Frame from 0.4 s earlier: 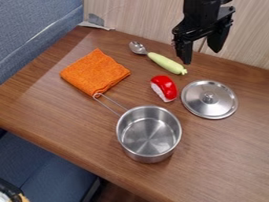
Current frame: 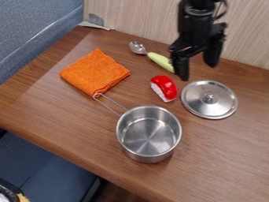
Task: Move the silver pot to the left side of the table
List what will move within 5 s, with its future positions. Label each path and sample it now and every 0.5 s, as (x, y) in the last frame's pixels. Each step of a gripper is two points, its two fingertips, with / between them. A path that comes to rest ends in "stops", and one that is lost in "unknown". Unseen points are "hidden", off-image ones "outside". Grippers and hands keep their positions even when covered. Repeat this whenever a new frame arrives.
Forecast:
silver pot: (148, 133) (148, 133) (148, 133) (148, 133) (148, 133) (148, 133) (151, 131) (154, 130) (138, 107) (108, 75) (70, 75)
black robot gripper: (185, 79)/(212, 66) (159, 96)/(190, 84) (133, 113)/(168, 102) (112, 129)/(149, 119) (111, 139)/(143, 132) (111, 148)/(137, 145) (118, 149)/(135, 145) (125, 147)/(133, 143) (107, 125)/(115, 120) (79, 95)/(87, 89) (48, 96)/(55, 90)

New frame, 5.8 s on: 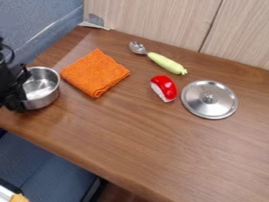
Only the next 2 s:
silver pot: (33, 88) (35, 84) (38, 85) (40, 85) (43, 86)
black robot gripper: (18, 111)/(24, 105) (21, 108)/(30, 100) (26, 100)/(41, 88) (31, 91)/(52, 77) (35, 82)/(63, 66)

